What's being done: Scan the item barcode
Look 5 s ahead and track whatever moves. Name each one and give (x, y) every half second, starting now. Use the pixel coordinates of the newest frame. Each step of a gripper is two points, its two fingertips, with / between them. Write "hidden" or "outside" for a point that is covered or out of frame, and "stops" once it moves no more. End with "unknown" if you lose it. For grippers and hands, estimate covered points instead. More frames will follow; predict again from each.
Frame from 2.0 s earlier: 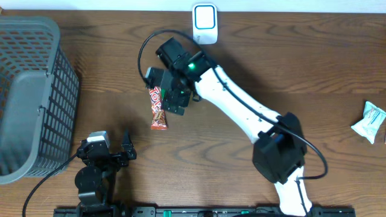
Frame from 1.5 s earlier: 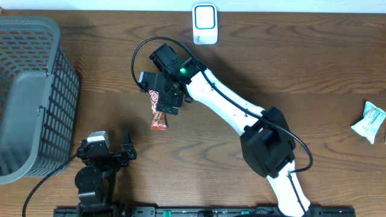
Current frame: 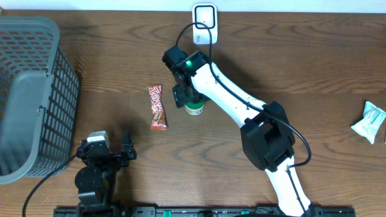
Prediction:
white jar with green lid: (194, 105) (194, 105) (194, 105) (194, 105) (196, 105) (202, 104) (206, 103) (206, 103) (207, 105) (218, 112) (221, 103)
robot's right gripper: (183, 102)/(206, 98) (185, 105)/(213, 103) (178, 103)/(204, 98) (181, 106)/(207, 102) (187, 105)/(205, 100) (194, 104)/(213, 101) (194, 102)/(217, 100) (195, 100)/(216, 103) (200, 104)/(217, 106) (211, 114)/(228, 117) (212, 117)/(230, 119)

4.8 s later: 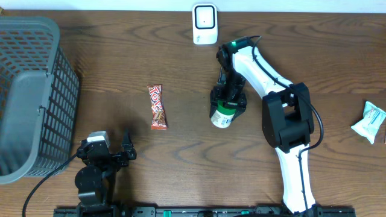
white jar with green lid: (224, 115) (217, 85) (211, 53) hidden hidden hidden (289, 45) (330, 78) (362, 98) (373, 102) (373, 102)
robot's right gripper: (213, 117)/(230, 119) (209, 104)/(226, 106) (199, 40)/(216, 38) (194, 6)/(212, 2) (194, 5)/(211, 1) (210, 27)/(226, 19) (285, 46)/(305, 47) (324, 73)/(343, 82) (363, 93)/(381, 107) (381, 58)/outside (259, 43)/(284, 52)

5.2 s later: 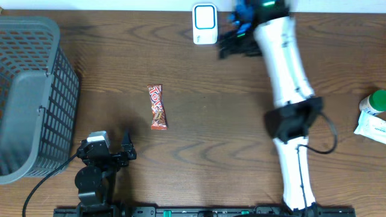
red candy bar: (157, 107) (157, 107) (157, 107) (157, 107) (157, 107) (157, 107) (157, 107) (158, 108) (157, 110) (176, 109) (218, 94)
robot's left gripper: (96, 134)/(127, 130) (96, 134)/(127, 130) (95, 134)/(126, 129) (83, 135)/(117, 129) (62, 150)/(96, 136) (71, 153)/(104, 140) (94, 156)/(125, 149) (94, 150)/(124, 144) (95, 140)/(126, 137) (100, 141)/(131, 138) (100, 141)/(131, 138)
robot's right gripper: (217, 58)/(246, 55) (196, 93)/(216, 79) (187, 108)/(205, 90) (185, 107)/(204, 87) (169, 119)/(187, 98) (148, 116)/(167, 101) (150, 117)/(166, 107) (155, 122)/(170, 112) (162, 117)/(162, 117) (185, 116)/(185, 116) (239, 98)/(239, 98)

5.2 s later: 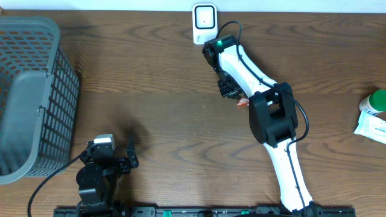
red candy bar: (235, 89) (236, 91) (238, 91) (238, 91) (238, 91) (237, 88) hidden (230, 112) stops
robot's right gripper: (241, 97)/(247, 94) (227, 95)/(252, 81) (224, 104)/(243, 86) (240, 110)/(253, 94) (255, 106)/(260, 99) (254, 102)/(254, 102) (233, 113)/(233, 113) (236, 108)/(239, 108) (220, 125)/(246, 113) (223, 136)/(245, 120) (222, 136)/(240, 119)

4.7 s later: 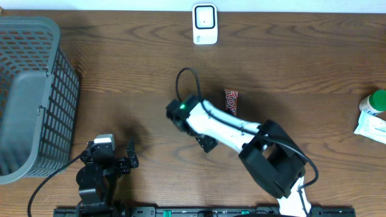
red candy bar: (230, 112) (230, 112) (221, 113) (211, 114) (209, 112) (214, 120) (221, 120) (221, 121) (221, 121) (221, 123) (219, 127)
robot's right gripper: (218, 142)/(239, 124) (226, 132)/(240, 116) (237, 125)/(237, 125) (224, 134)/(224, 134) (213, 117)/(213, 117) (217, 132)/(217, 132) (232, 132)/(232, 132) (225, 132)/(241, 131) (220, 120)/(236, 114) (215, 129)/(225, 121) (222, 133)/(222, 133)

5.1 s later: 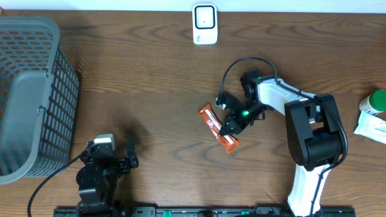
red candy bar: (218, 128) (222, 122) (208, 127) (222, 158) (226, 165) (226, 165) (226, 166) (227, 170) (221, 164) (214, 136) (220, 126)
robot's right gripper: (222, 134)/(222, 134) (224, 125)/(224, 125) (208, 126)/(208, 126) (210, 128)/(211, 126) (214, 128)/(241, 131) (223, 149)/(240, 160) (221, 153)/(238, 166) (226, 167)/(229, 170) (223, 164)/(223, 164) (216, 124)/(216, 124) (228, 118)/(228, 118)

